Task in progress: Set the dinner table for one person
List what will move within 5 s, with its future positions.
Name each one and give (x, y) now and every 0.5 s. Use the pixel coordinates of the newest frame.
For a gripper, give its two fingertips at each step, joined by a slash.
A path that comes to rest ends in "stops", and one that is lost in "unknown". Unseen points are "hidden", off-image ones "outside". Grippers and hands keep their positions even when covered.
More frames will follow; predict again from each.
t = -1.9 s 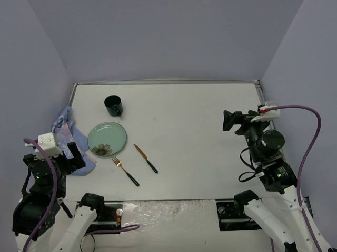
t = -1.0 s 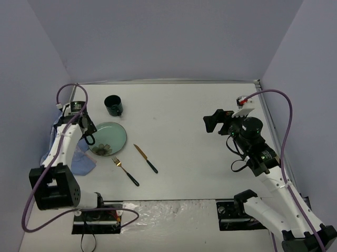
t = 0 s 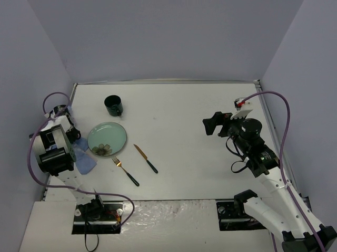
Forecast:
blue printed cloth placemat: (71, 144) (63, 111) (116, 109) (176, 122) (197, 140) (195, 147) stops
robot's left gripper: (72, 142)/(72, 142) (48, 109)/(48, 109) (106, 76)/(106, 76) (190, 102)/(190, 102) (174, 126)/(191, 132) (164, 138)/(180, 145) (165, 136)/(181, 143) (160, 134)/(176, 142) (159, 133)/(176, 140) (154, 133)/(171, 139) (150, 134)/(167, 137)
robot's right gripper: (204, 120)/(222, 118) (204, 119)/(222, 117) (206, 113)/(224, 111) (214, 113)/(234, 113) (217, 116)/(237, 118) (225, 128)/(241, 138) (223, 153)/(236, 163) (224, 152)/(230, 157) (216, 145)/(216, 145) (189, 124)/(189, 124) (169, 131)/(180, 131)

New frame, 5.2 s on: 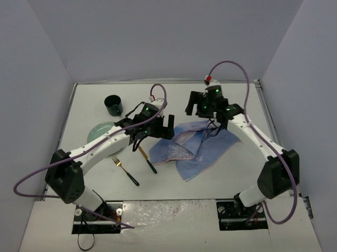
blue printed cloth placemat: (194, 147) (194, 147) (194, 147) (194, 147) (194, 147) (194, 147) (194, 147) (194, 146) (193, 146) (195, 140) (205, 109)
robot's left gripper: (158, 131)/(174, 134) (168, 133)/(182, 136) (176, 134)/(185, 137) (177, 135)/(184, 138) (179, 137)/(179, 137) (178, 132)/(178, 132) (173, 133)/(173, 133) (173, 133)/(173, 133) (171, 131)/(171, 131) (169, 125)/(169, 125) (149, 79)/(149, 79)
robot's right gripper: (186, 111)/(201, 113) (226, 118)/(241, 124) (225, 120)/(239, 127) (226, 122)/(240, 131) (233, 129)/(246, 139) (234, 129)/(248, 137) (230, 128)/(243, 132) (228, 130)/(239, 133) (230, 131)/(238, 133) (239, 128)/(239, 128) (271, 83)/(271, 83)

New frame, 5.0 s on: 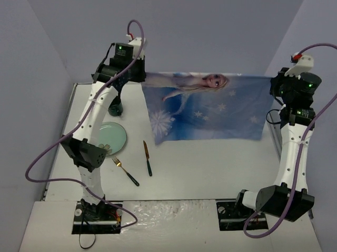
blue printed cloth placemat: (205, 107) (203, 89) (189, 99) (180, 80) (183, 85) (192, 109) (194, 120) (195, 127) (195, 127) (195, 127) (195, 129)
robot's left gripper: (147, 76)/(147, 76) (134, 72)/(134, 72) (128, 78)/(128, 78) (135, 62)/(135, 62) (140, 72)/(140, 72) (181, 150)/(181, 150) (181, 160)/(181, 160) (176, 153)/(186, 163) (178, 147)/(187, 153) (178, 154)/(185, 159) (176, 163)/(182, 167)
robot's right gripper: (273, 79)/(273, 79) (279, 67)/(279, 67) (257, 56)/(257, 56) (232, 45)/(232, 45) (254, 37)/(254, 37) (244, 108)/(244, 108) (253, 113)/(256, 114) (254, 106)/(270, 110) (240, 113)/(254, 118) (234, 120)/(247, 124) (238, 125)/(251, 130)

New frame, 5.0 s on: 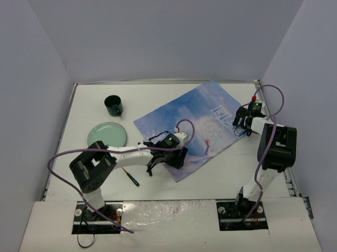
robot's left gripper: (176, 162)/(182, 166) (174, 168)/(181, 172) (171, 170)/(179, 174) (164, 150)/(177, 156) (157, 141)/(168, 144) (158, 140)/(169, 141) (157, 136)/(170, 137) (130, 114)/(148, 112) (90, 150)/(104, 138) (94, 165)/(102, 151) (99, 154)/(103, 146)
robot's right gripper: (237, 124)/(251, 129) (239, 129)/(253, 135) (240, 128)/(255, 134) (242, 109)/(256, 115) (241, 118)/(253, 125) (247, 119)/(258, 127) (246, 109)/(259, 115) (242, 84)/(260, 89) (207, 102)/(221, 104) (185, 117)/(199, 114) (182, 122)/(195, 118)

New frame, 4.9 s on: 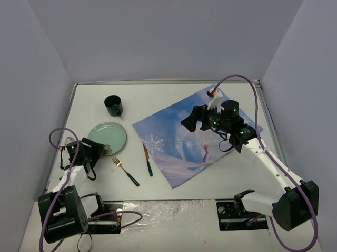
green floral plate: (107, 139) (108, 137) (110, 138) (113, 126) (150, 118) (181, 120) (195, 124) (202, 125) (202, 129) stops
robot's left gripper: (99, 155)/(103, 147) (100, 151)/(100, 150) (99, 150)/(99, 150) (101, 136)/(101, 135) (130, 118)/(130, 118) (173, 118)/(173, 118) (184, 124)/(184, 124) (188, 126)/(188, 125) (188, 129)/(188, 129) (186, 131)/(189, 128) (166, 127)/(180, 120)
robot's right gripper: (182, 122)/(195, 118) (181, 123)/(194, 118) (180, 124)/(193, 118) (179, 126)/(191, 120) (181, 121)/(195, 114) (192, 116)/(208, 109) (194, 117)/(211, 110) (194, 117)/(211, 110) (194, 118)/(210, 112) (194, 121)/(210, 114) (198, 119)/(215, 113)

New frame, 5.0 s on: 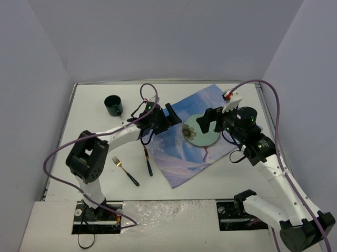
dark green mug: (114, 106) (114, 106) (114, 106) (114, 106) (113, 105) (127, 103) (139, 107) (139, 109) (139, 110) (140, 110) (156, 113)
robot's left gripper: (169, 128)/(182, 121) (102, 101)/(121, 96) (97, 109)/(111, 106) (102, 106)/(111, 103) (107, 104)/(108, 104) (114, 104)/(114, 104) (132, 108)/(133, 108) (132, 110)/(132, 110) (133, 110)/(133, 110) (132, 110)/(133, 110) (123, 105)/(136, 103)
robot's right gripper: (198, 119)/(215, 113) (197, 119)/(214, 115) (193, 122)/(209, 118) (191, 123)/(208, 119) (187, 126)/(203, 121) (161, 126)/(175, 116) (145, 125)/(155, 115) (144, 120)/(150, 114) (145, 119)/(148, 116) (146, 118)/(147, 117) (162, 122)/(163, 121)

